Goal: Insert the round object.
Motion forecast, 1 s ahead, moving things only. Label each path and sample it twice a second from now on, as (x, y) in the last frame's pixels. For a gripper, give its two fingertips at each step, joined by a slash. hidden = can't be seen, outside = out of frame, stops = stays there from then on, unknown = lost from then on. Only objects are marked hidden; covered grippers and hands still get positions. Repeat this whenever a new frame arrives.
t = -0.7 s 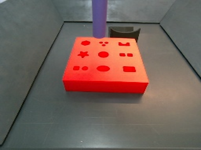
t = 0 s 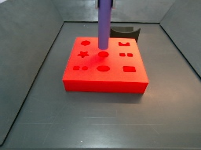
purple cylinder: (104, 22) (105, 29) (104, 39)
robot gripper: (98, 8)/(113, 8) (98, 17)/(113, 17) (98, 26)/(112, 27)

